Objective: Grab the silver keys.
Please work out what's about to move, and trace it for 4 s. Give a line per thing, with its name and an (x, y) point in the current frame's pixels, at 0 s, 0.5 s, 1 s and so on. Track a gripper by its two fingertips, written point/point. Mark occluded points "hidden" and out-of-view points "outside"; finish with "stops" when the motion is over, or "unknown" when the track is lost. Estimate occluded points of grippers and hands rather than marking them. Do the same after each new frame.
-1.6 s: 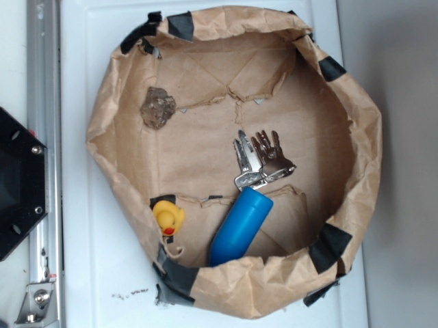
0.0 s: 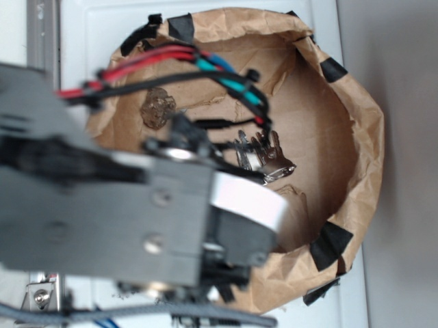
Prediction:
blue plastic bottle: hidden hidden (240, 228) (238, 229) (234, 229) (228, 227) (230, 222) (233, 223) (241, 240)
black robot gripper: (205, 167)/(200, 229) (229, 142)/(223, 205) (254, 133)/(247, 195) (253, 142)/(245, 201) (263, 146)/(255, 199) (269, 148)/(260, 195) (273, 155)/(266, 187) (275, 161)/(272, 176) (264, 147)/(263, 162)

